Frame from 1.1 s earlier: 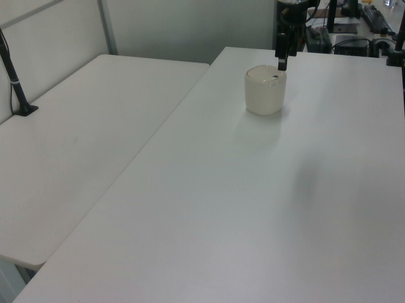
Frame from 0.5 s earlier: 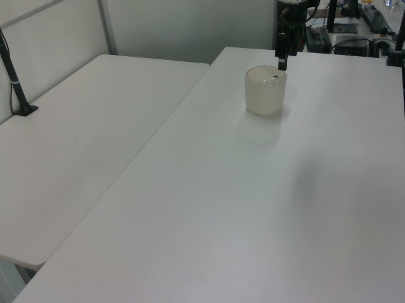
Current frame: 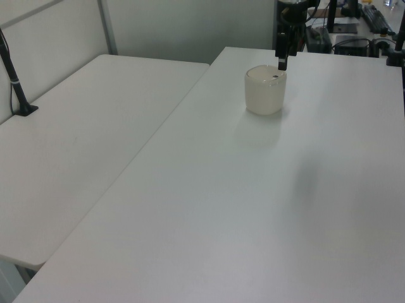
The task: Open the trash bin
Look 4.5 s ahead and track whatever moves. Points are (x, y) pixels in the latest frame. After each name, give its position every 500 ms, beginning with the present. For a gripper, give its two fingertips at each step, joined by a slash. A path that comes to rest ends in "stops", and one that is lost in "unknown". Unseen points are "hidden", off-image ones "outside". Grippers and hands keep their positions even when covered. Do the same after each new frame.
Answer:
cream trash bin lid: (263, 73) (263, 73) (263, 73) (263, 73) (263, 73) (263, 73) (261, 67) (257, 57) stops
gripper: (292, 56)/(283, 69) (289, 64)/(286, 69) (288, 67)/(288, 67) (286, 56)/(286, 56) (274, 62)/(274, 62) (275, 75)/(275, 75) (273, 68)/(273, 68) (275, 59)/(275, 59) (292, 53)/(291, 54) (297, 53)/(293, 61)

